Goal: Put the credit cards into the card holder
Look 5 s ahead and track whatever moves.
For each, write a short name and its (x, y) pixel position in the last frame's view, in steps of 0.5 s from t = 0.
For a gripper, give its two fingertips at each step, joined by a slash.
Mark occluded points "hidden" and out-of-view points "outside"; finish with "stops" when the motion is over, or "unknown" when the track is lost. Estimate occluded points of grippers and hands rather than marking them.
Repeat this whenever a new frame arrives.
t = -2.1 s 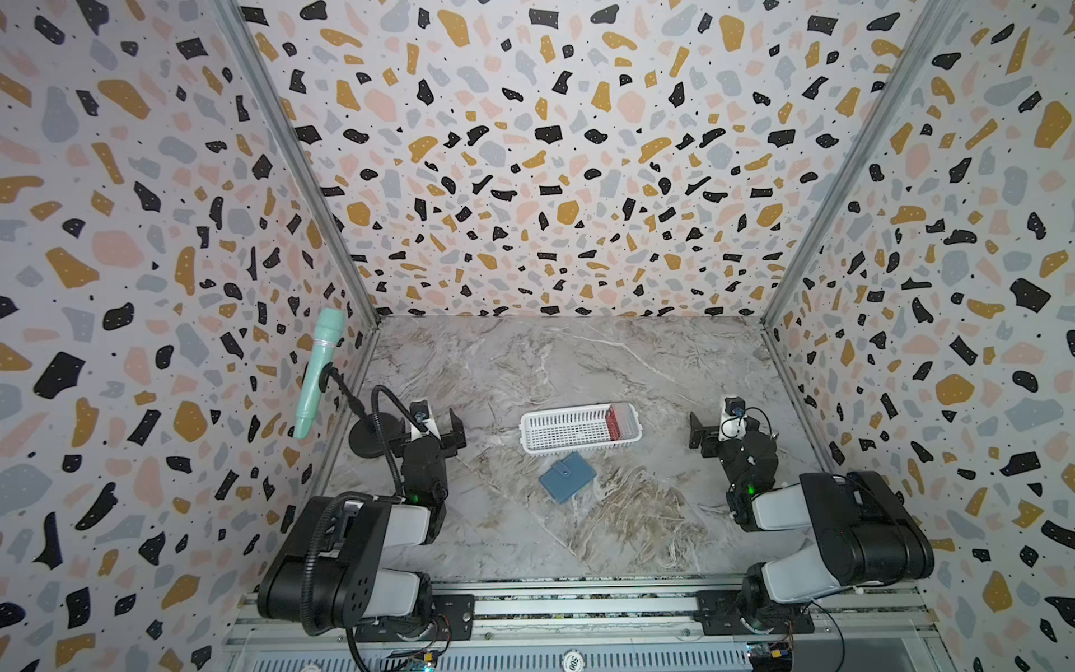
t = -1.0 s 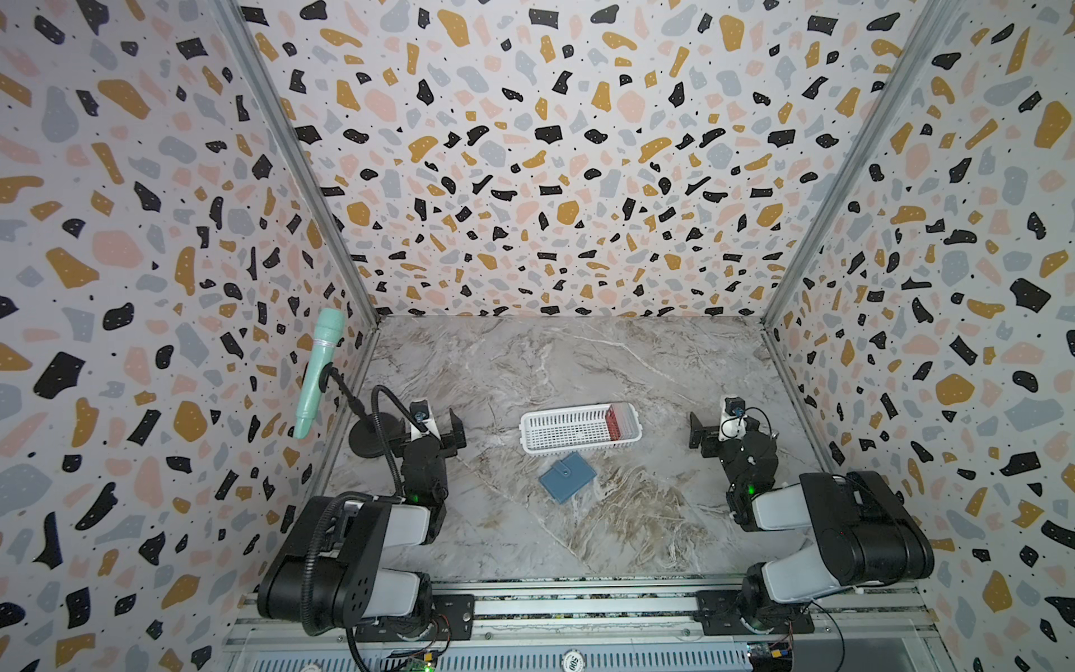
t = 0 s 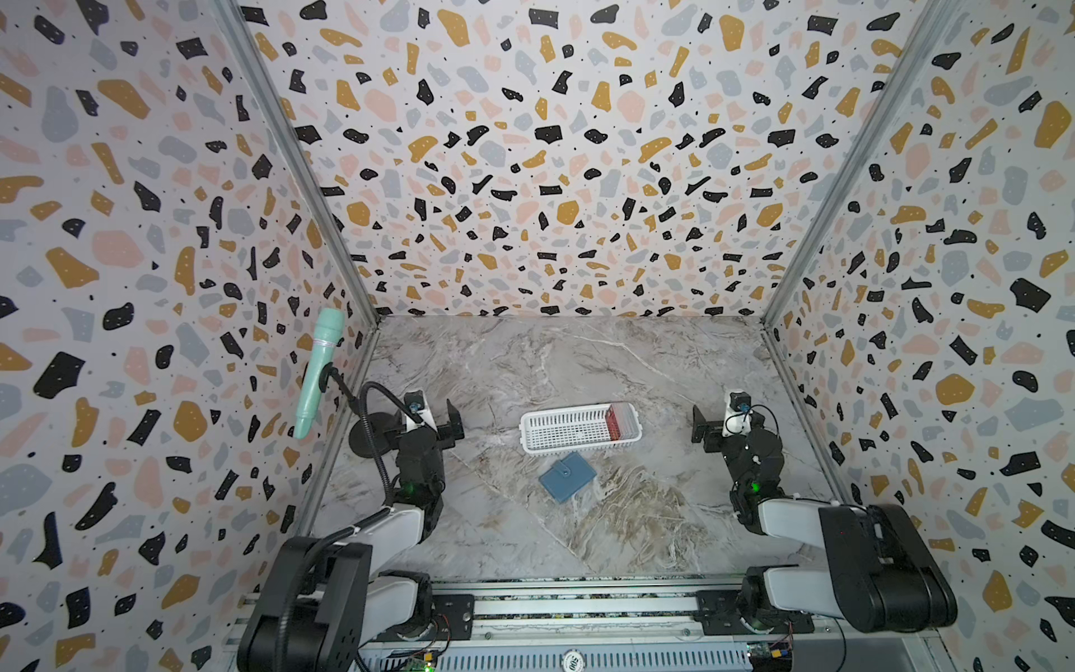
robot's left gripper: (400, 411)/(445, 401) (461, 402)/(503, 395) (508, 456)/(542, 447) (524, 471)/(553, 459) (524, 475)/(552, 463) (526, 478)/(553, 467) (531, 488)/(556, 478) (525, 491)/(550, 481) (520, 489)/(544, 477) (530, 489)/(551, 479) (535, 494)/(556, 484)
robot's right gripper: (702, 407)/(744, 406) (668, 411)/(706, 411) (616, 465)/(640, 460) (590, 461)/(607, 459) (579, 467)/(594, 466) (578, 468)/(592, 467) (575, 473)/(591, 471) (567, 496)/(580, 493) (554, 502)/(565, 497) (569, 467)/(581, 463) (564, 473)/(574, 470)

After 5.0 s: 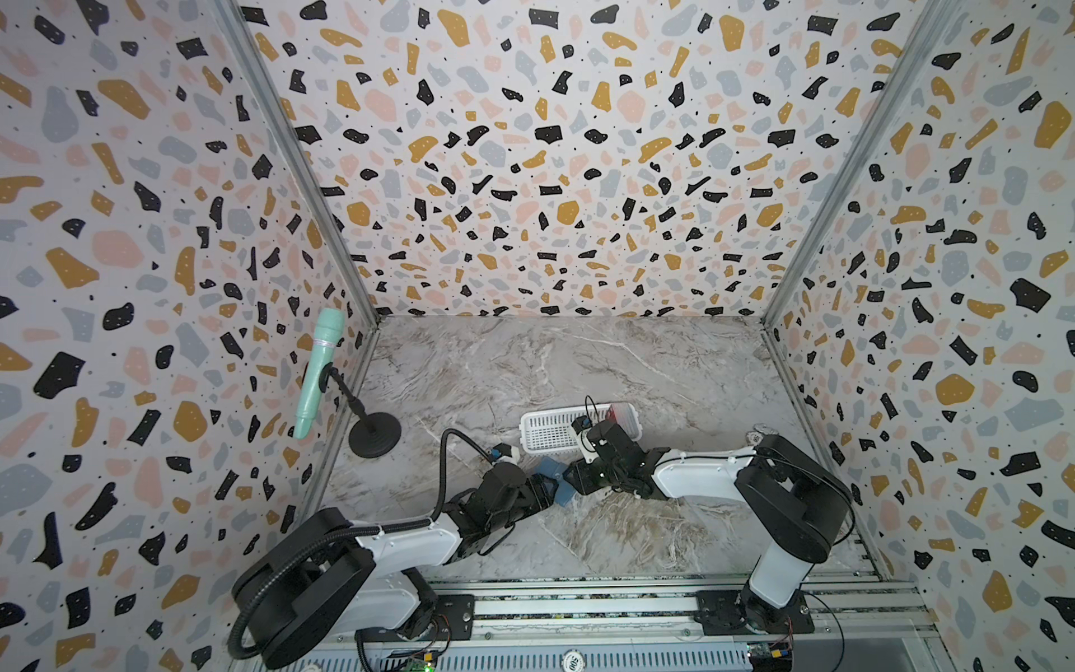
blue card holder: (553, 480) (563, 480) (560, 480) (558, 480) (560, 483) (570, 488) (575, 490) (578, 489) (581, 487) stops
robot's left gripper: (535, 494)/(556, 484) (554, 498)/(574, 490) (551, 497)/(570, 488) (547, 498)/(567, 489) (548, 498)/(567, 489) (564, 498)/(581, 491) (568, 499)/(584, 492) (573, 497)/(584, 492) (578, 497)/(586, 493) (582, 494)/(584, 493) (585, 491)/(587, 490)
robot's right gripper: (564, 473)/(574, 470) (580, 497)/(589, 494) (581, 473)/(591, 471) (564, 466)/(576, 462) (572, 477)/(581, 474) (583, 501)/(591, 499) (595, 494)/(603, 492) (590, 490)/(597, 489) (591, 488)/(598, 487) (593, 487)/(601, 486) (585, 478)/(599, 476)

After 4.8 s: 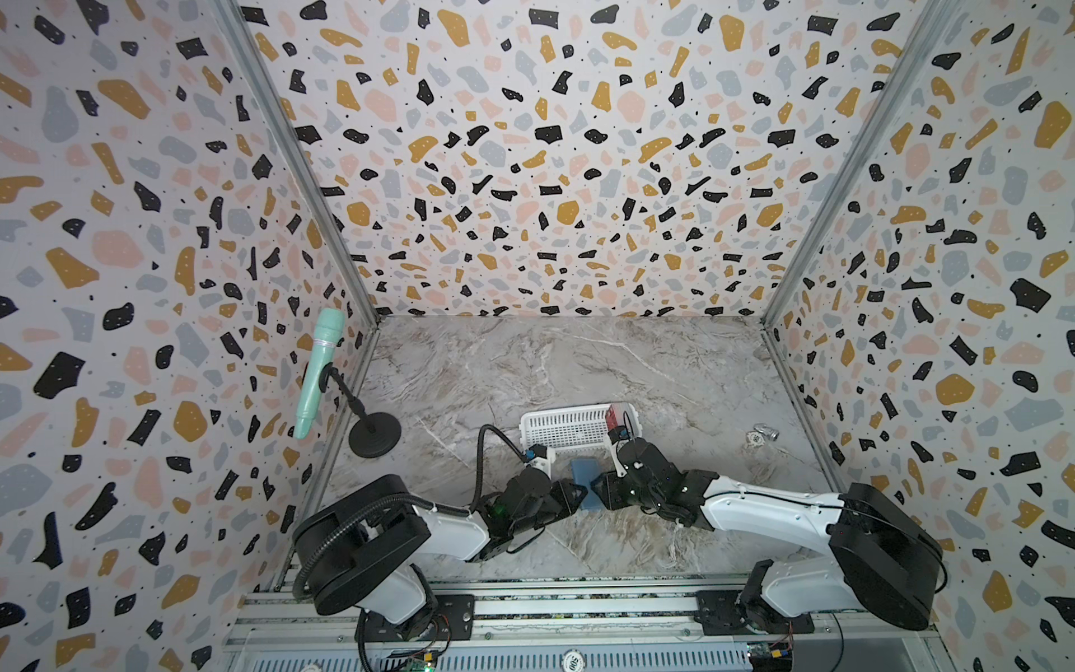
robot's right gripper: (591, 482)/(602, 480) (588, 480)/(600, 478) (593, 479)/(597, 478) (594, 478)/(595, 477) (597, 477)/(597, 477) (605, 475)/(605, 475) (606, 469)/(607, 469) stops

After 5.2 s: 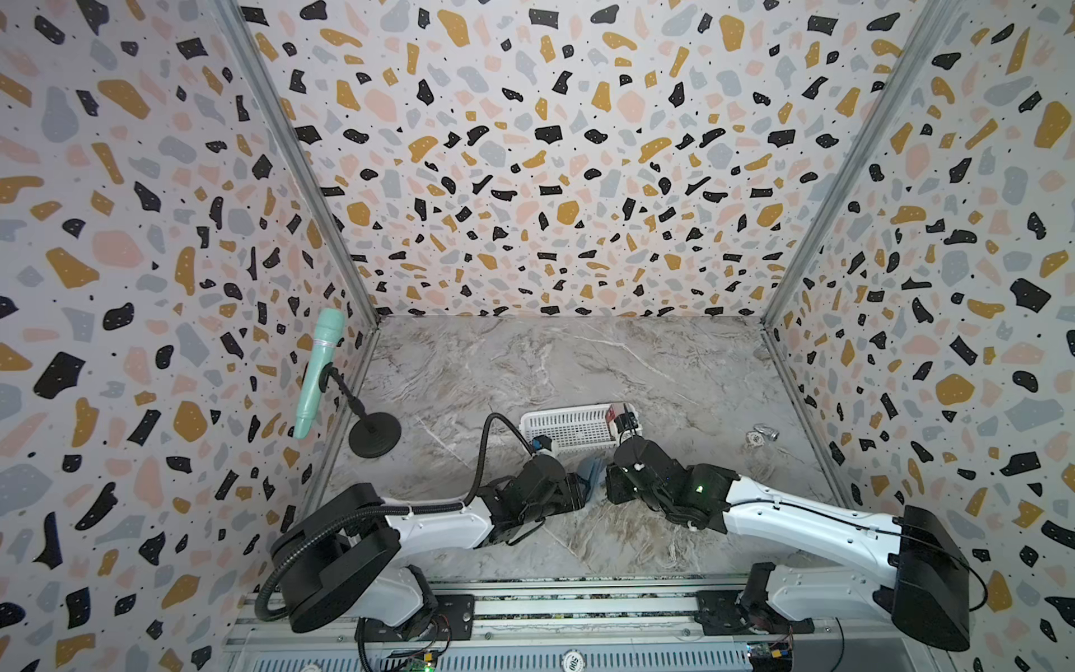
robot's left gripper: (566, 489)/(588, 485) (562, 484)/(577, 481) (569, 482)/(571, 482) (569, 493)/(570, 492) (560, 496)/(570, 491) (546, 495)/(556, 492) (552, 495)/(560, 493) (545, 493)/(558, 490) (565, 490)/(570, 488) (562, 495)/(567, 493) (560, 499)/(564, 498)
robot's right gripper: (607, 466)/(607, 465) (607, 468)/(607, 467) (601, 475)/(615, 472) (594, 480)/(599, 479) (597, 490)/(601, 489) (597, 490)/(600, 489) (575, 478)/(578, 478) (573, 486)/(575, 486) (574, 483)/(575, 483) (585, 483)/(587, 483) (590, 486)/(592, 486)

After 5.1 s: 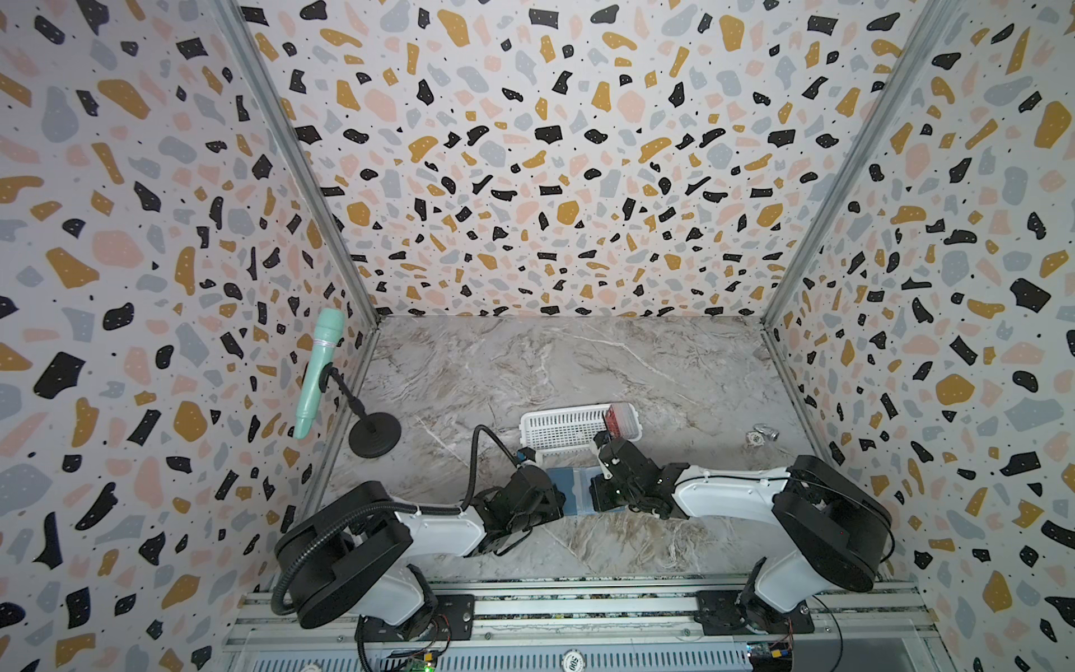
robot's left gripper: (560, 498)/(564, 497) (576, 487)/(580, 486) (573, 493)/(577, 492) (573, 491)/(577, 490) (574, 487)/(578, 486) (583, 459)/(592, 458) (584, 425)/(595, 424) (591, 427)/(596, 427) stops
robot's right gripper: (590, 486)/(592, 486) (590, 486)/(592, 486) (590, 486)/(591, 486) (591, 485)/(592, 485) (591, 471)/(594, 470) (618, 442)/(631, 441) (625, 413)/(656, 409) (613, 421)/(648, 414) stops

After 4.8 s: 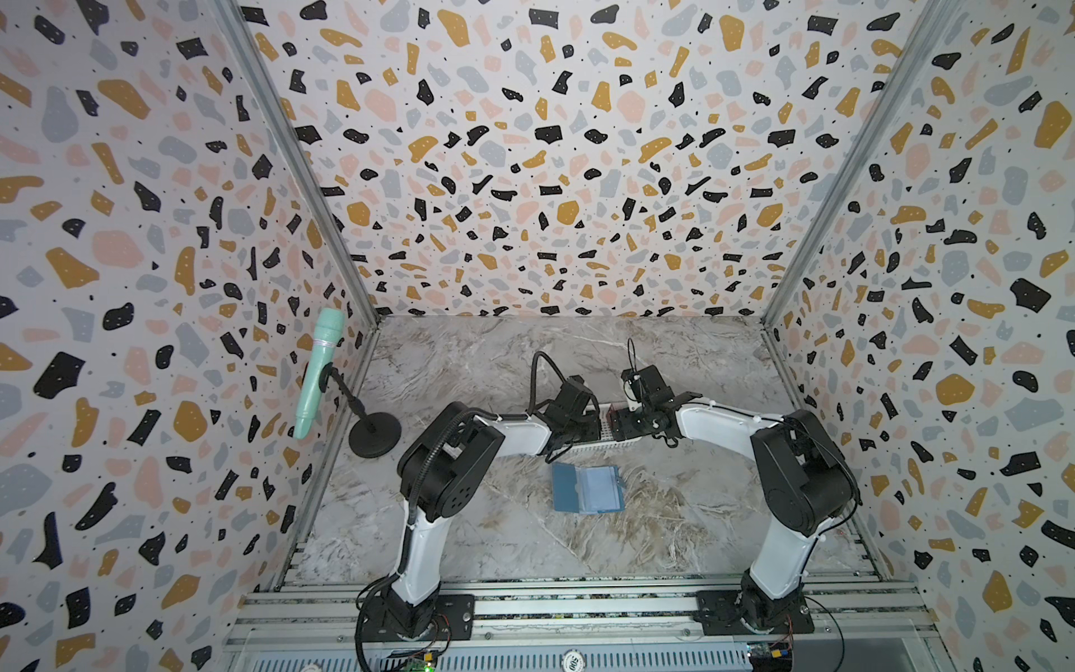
robot's left gripper: (596, 428)/(600, 427) (596, 428)/(603, 427) (601, 428)/(611, 427) (603, 426)/(614, 425) (609, 424)/(618, 423) (609, 424)/(619, 423) (611, 423)/(621, 422) (611, 423)/(620, 422) (611, 423)/(621, 422) (604, 415)/(616, 415) (594, 422)/(608, 421)
robot's right gripper: (615, 422)/(645, 417) (617, 418)/(642, 414) (619, 417)/(640, 413) (621, 416)/(641, 413) (620, 416)/(640, 413) (618, 417)/(641, 413) (621, 408)/(640, 405) (623, 411)/(631, 410) (627, 415)/(628, 415) (631, 404)/(631, 404) (642, 408)/(643, 408)

